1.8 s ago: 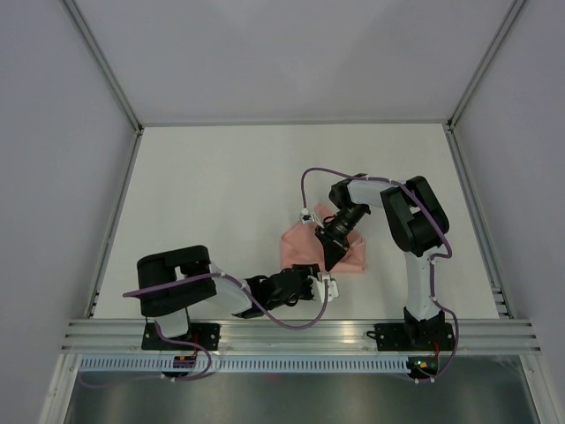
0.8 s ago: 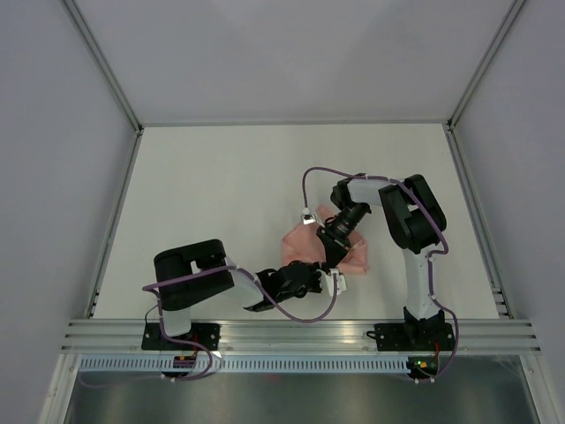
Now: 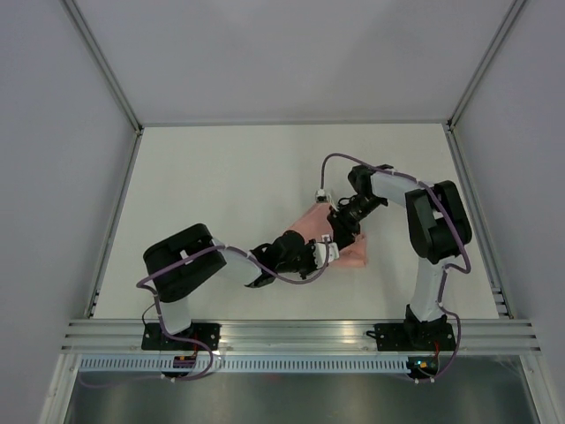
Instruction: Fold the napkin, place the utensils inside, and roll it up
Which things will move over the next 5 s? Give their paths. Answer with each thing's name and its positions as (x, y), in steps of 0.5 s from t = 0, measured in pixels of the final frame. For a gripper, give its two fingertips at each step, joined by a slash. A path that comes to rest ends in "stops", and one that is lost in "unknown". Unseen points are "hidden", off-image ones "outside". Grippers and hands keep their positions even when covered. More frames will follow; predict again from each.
robot's left gripper: (327, 260)/(328, 264) (330, 258)/(331, 261) (333, 260)/(333, 263) (333, 263)/(333, 265) (329, 259)/(330, 261) (326, 258)/(327, 260) (322, 256)/(324, 260) (316, 252)/(318, 256) (297, 216)/(301, 220) (297, 233)/(303, 239) (323, 258)/(327, 269)
robot's right gripper: (334, 250)/(335, 244) (354, 245)/(357, 231) (337, 262)/(339, 243) (332, 266)/(333, 250) (329, 261)/(329, 255) (326, 260)/(327, 254) (323, 261)/(324, 255) (323, 260)/(323, 255) (327, 258)/(327, 254) (331, 259)/(331, 256) (334, 263)/(333, 260)

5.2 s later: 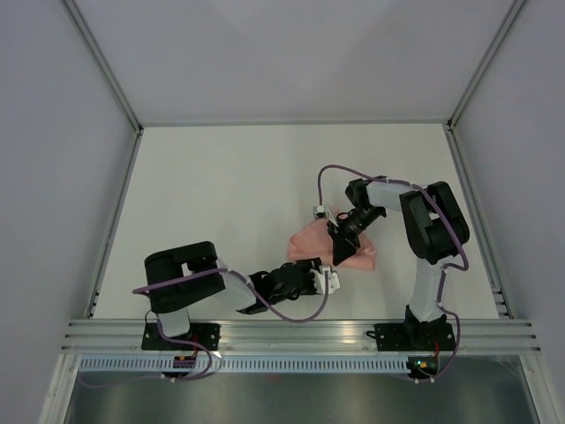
robot's left gripper: (322, 260)/(327, 276) (328, 254)/(332, 269) (336, 258)/(338, 267) (339, 260)/(339, 264) (337, 258)/(338, 261) (339, 255)/(340, 258) (338, 256)/(338, 257) (335, 258)/(336, 259) (331, 255)/(332, 256) (323, 249)/(326, 251) (294, 221)/(298, 222)
robot's right gripper: (334, 263)/(334, 261) (335, 265)/(334, 263) (337, 265)/(336, 263) (340, 263)/(339, 262) (346, 242)/(347, 235) (360, 244)/(365, 229) (346, 262)/(349, 245) (340, 259)/(342, 245) (336, 255)/(337, 250) (333, 253)/(333, 249) (333, 251)/(333, 247)

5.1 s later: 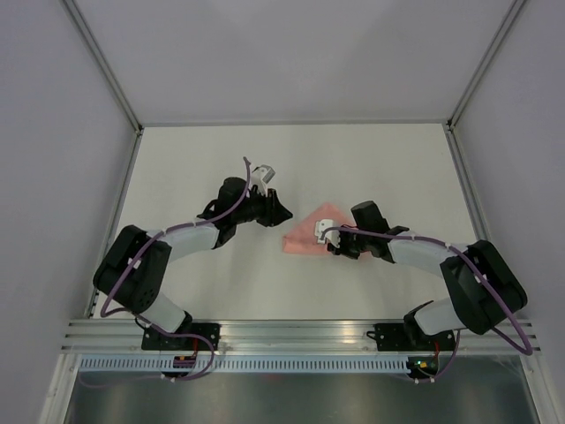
pink cloth napkin: (327, 236) (325, 233) (326, 233) (327, 233) (329, 236) (332, 238) (335, 239) (335, 241) (334, 243) (333, 245) (331, 247)
robot's left gripper: (288, 213)/(292, 215) (286, 221)/(292, 226) (316, 247)/(321, 257) (323, 244)/(327, 258) (329, 242)/(332, 255) (335, 253)/(335, 253) (338, 253)/(338, 253) (336, 254)/(336, 254) (335, 252)/(335, 252) (335, 254)/(335, 254) (333, 256)/(334, 257)
robot's right gripper: (333, 251)/(333, 246) (332, 246)/(333, 242) (333, 244)/(333, 242) (333, 247)/(333, 245) (335, 253)/(335, 251) (338, 253)/(338, 251) (341, 251)/(344, 242) (365, 218)/(371, 208) (365, 252)/(371, 233) (341, 259)/(345, 238) (338, 258)/(341, 240)

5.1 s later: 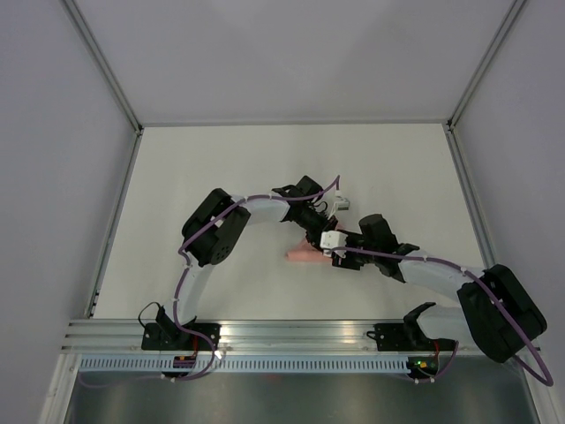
robot's left gripper: (333, 256)/(334, 257) (328, 253)/(330, 255) (319, 246)/(321, 248) (304, 220)/(307, 223) (316, 239)/(322, 248) (319, 239)/(329, 266) (329, 244)/(332, 258) (334, 251)/(334, 254) stops
robot's right gripper: (338, 258)/(340, 242) (335, 255)/(335, 248) (334, 254)/(334, 247) (334, 248)/(334, 243) (336, 250)/(336, 247) (338, 255)/(338, 252) (338, 256)/(338, 253) (339, 255)/(339, 253) (340, 253)/(341, 248) (356, 217)/(361, 207) (359, 249)/(364, 234)

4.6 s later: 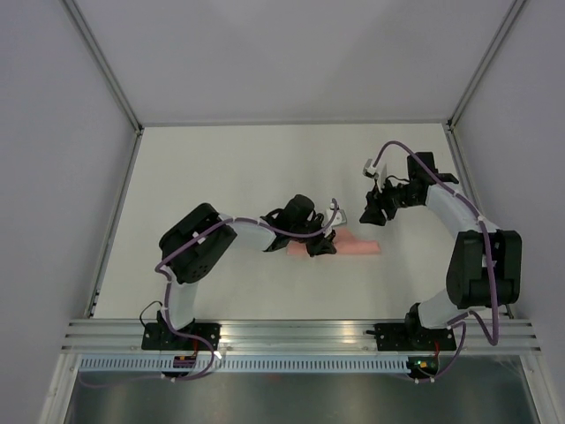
robot's left gripper: (334, 250)/(334, 252) (338, 251)/(338, 253) (335, 254)/(336, 255) (329, 252)/(333, 256) (309, 240)/(318, 245) (284, 229)/(296, 236) (311, 243)/(321, 259) (324, 242)/(329, 258) (331, 251)/(333, 257) (334, 249)/(336, 255) (333, 248)/(334, 253)
robot's right gripper: (359, 220)/(364, 209) (353, 255)/(357, 238) (338, 260)/(340, 242) (334, 254)/(335, 248) (329, 253)/(330, 248) (330, 251)/(329, 247) (328, 252)/(328, 249) (329, 256)/(329, 254) (333, 256)/(332, 252) (337, 244)/(339, 235) (354, 225)/(358, 215)

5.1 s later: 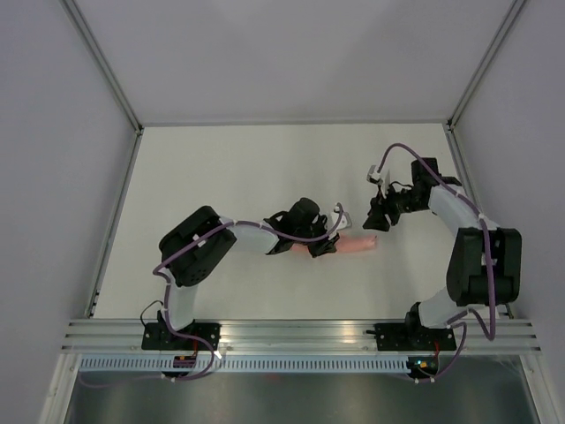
robot's left gripper: (333, 247)/(334, 251) (333, 247)/(334, 249) (332, 254)/(333, 255) (328, 253)/(331, 257) (312, 239)/(318, 243) (293, 219)/(301, 225) (313, 241)/(321, 255) (322, 238)/(327, 254) (329, 241)/(331, 249) (332, 241)/(333, 248) (338, 241)/(340, 247)
robot's right gripper: (362, 226)/(367, 215) (348, 260)/(351, 241) (340, 257)/(343, 239) (337, 255)/(338, 248) (336, 253)/(335, 248) (336, 251)/(336, 246) (336, 249)/(336, 245) (336, 249)/(336, 245) (336, 248)/(336, 245) (338, 243)/(339, 235) (355, 198)/(361, 191)

